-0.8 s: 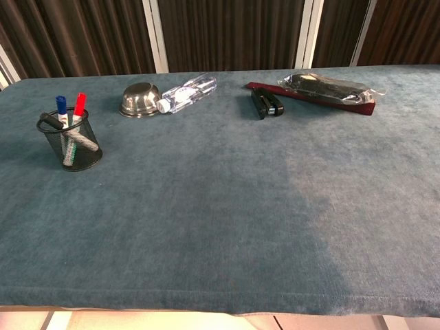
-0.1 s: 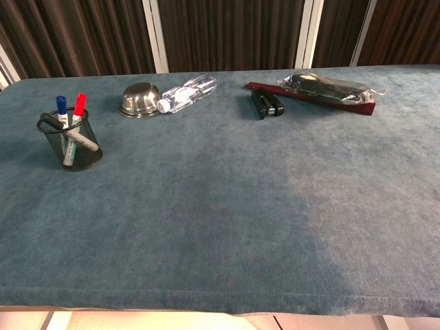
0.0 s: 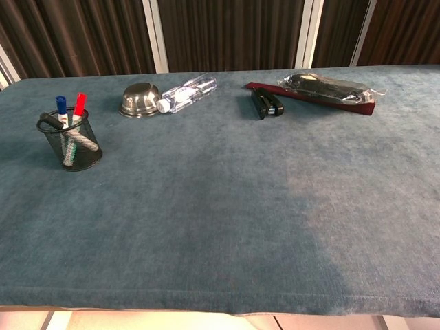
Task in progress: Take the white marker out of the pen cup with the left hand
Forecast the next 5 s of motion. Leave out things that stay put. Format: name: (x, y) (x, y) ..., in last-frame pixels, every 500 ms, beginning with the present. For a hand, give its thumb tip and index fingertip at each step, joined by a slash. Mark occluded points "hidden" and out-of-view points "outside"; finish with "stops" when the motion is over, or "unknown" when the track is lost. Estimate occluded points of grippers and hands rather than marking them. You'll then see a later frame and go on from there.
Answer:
white marker with black cap: (69, 132) (69, 132) (69, 132) (69, 132) (68, 130) (68, 109) (120, 92) (160, 107) (181, 149) (185, 159) (186, 159)
left robot hand: outside (23, 111)/(45, 87) (43, 126)/(57, 104) (46, 126)/(55, 112) (48, 123)/(54, 115) (45, 100)/(54, 93) (97, 82)/(105, 73) (156, 98)/(163, 92) (163, 108)/(177, 53) outside outside

